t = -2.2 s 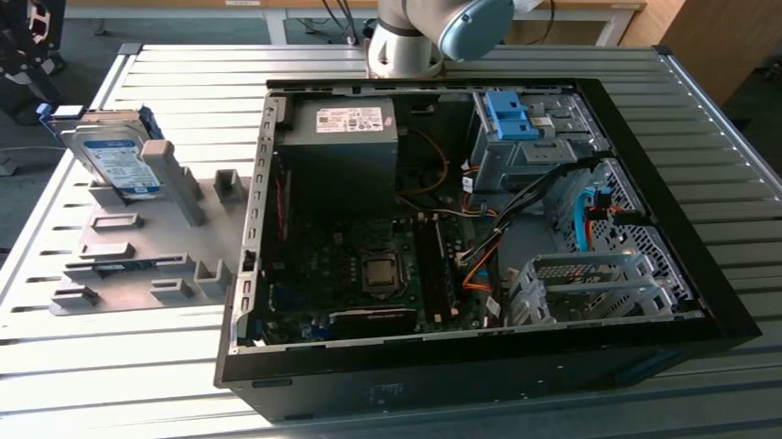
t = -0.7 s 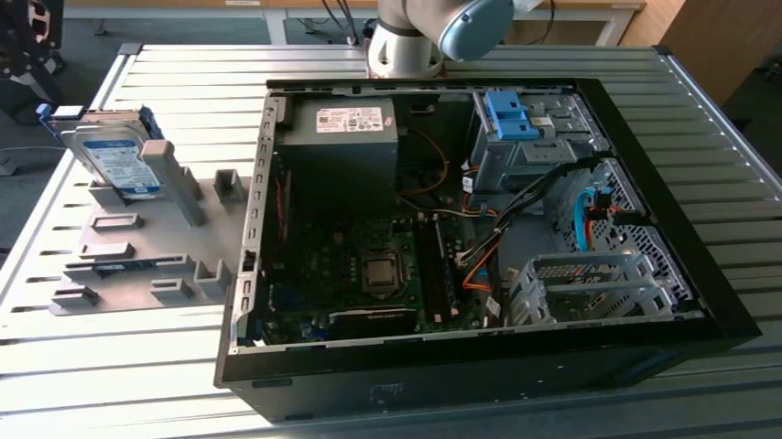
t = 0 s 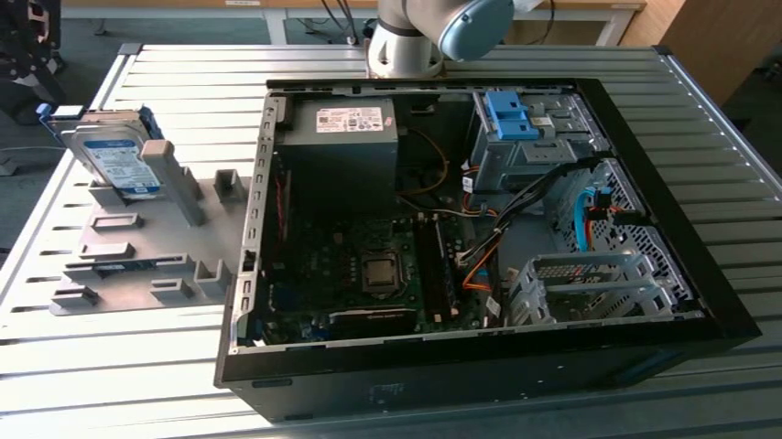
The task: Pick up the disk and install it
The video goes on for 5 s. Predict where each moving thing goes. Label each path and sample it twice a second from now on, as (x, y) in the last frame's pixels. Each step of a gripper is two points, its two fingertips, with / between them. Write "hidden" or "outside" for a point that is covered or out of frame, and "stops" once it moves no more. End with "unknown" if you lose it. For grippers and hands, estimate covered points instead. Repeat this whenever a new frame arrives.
gripper: (63, 99)/(62, 100) (68, 94)/(58, 103) (73, 88)/(49, 108) (74, 88)/(51, 113) (75, 92)/(55, 117) (77, 98)/(60, 123) (78, 100)/(61, 125) (80, 104)/(64, 129) (81, 109)/(66, 134) (84, 115)/(71, 139) (86, 118)/(73, 142)

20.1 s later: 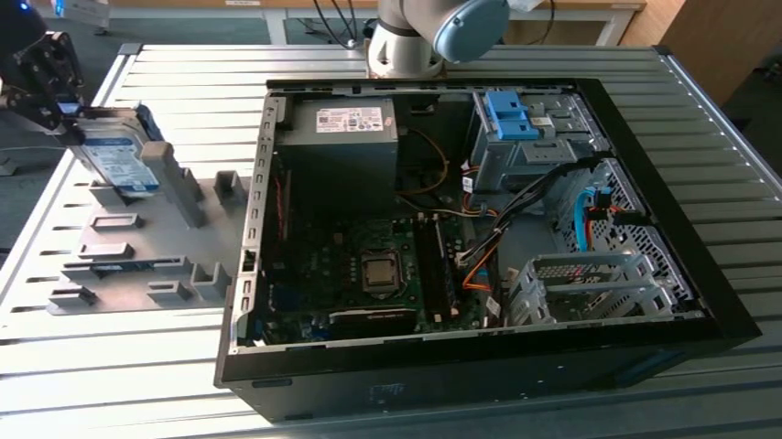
hard disk in blue caddy: (114, 150) (110, 146) (108, 142) (104, 137) (101, 131) (97, 126) (95, 123) (94, 122) stops
gripper: (89, 130)/(81, 145) (86, 125)/(77, 140) (82, 120)/(73, 135) (78, 115)/(69, 130) (74, 109)/(65, 124) (71, 104)/(61, 119) (67, 98)/(57, 113) (66, 97)/(56, 112) stops

